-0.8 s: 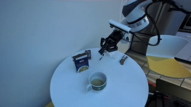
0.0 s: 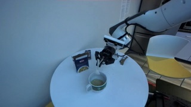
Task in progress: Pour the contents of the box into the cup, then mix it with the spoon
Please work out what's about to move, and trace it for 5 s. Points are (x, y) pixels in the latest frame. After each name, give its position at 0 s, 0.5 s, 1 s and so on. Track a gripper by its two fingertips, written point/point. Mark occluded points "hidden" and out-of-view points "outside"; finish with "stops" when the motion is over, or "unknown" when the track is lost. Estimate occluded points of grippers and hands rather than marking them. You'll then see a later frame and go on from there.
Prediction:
white plastic spoon: (98, 68) (96, 72) (95, 75) (95, 80) (95, 80) (96, 79) (96, 78) (98, 81) (99, 80) (99, 78) (101, 73)
gripper: (99, 67)/(97, 66) (97, 71)/(95, 71) (96, 75)/(95, 74) (94, 82)/(93, 82) (96, 82)/(94, 81) (97, 77)/(95, 76) (96, 79)/(95, 78) (100, 84)/(98, 83) (100, 80)/(98, 80) (98, 79)/(97, 78) (102, 76)/(100, 75)

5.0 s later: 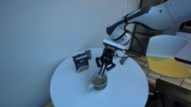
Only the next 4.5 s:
white plastic spoon: (101, 73) (106, 65) (105, 59) (106, 57) (108, 61) (109, 67) (110, 70) stops
gripper: (102, 76)/(100, 75) (108, 66)/(106, 65) (104, 58)/(102, 57) (104, 56)/(102, 56) (105, 60)/(104, 60) (106, 67)/(106, 67) (107, 68)/(106, 67) (107, 67)/(103, 64) (109, 55)/(103, 51) (114, 50)/(107, 44)

